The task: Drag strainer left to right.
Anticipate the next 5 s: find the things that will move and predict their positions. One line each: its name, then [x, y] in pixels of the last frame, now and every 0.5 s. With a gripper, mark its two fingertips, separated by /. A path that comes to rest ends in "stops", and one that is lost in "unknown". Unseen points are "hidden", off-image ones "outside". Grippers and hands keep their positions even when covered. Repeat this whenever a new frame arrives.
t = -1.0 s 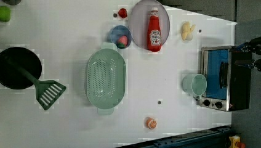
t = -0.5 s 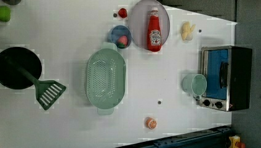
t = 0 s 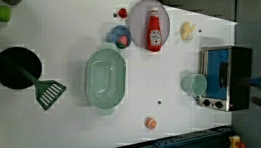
green oval strainer: [106, 78] [106, 78] [106, 78] [106, 78] [112, 79] [115, 78] [127, 76] [144, 74] [158, 73] [169, 73] [177, 74]
black robot gripper: [237, 81]/[250, 99] [146, 87]/[161, 107] [115, 82]/[125, 104] [106, 80]/[112, 99] [110, 77]/[114, 95] [119, 73]/[121, 92] [131, 71]/[132, 90] [145, 70]/[146, 88] [157, 70]/[158, 86] [168, 70]/[169, 86] [176, 70]/[178, 86]

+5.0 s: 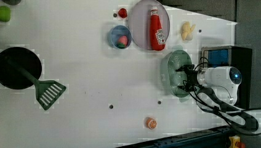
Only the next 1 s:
black robot gripper: [176, 71]/[178, 87] [186, 68]/[191, 85] [219, 60]/[224, 81]

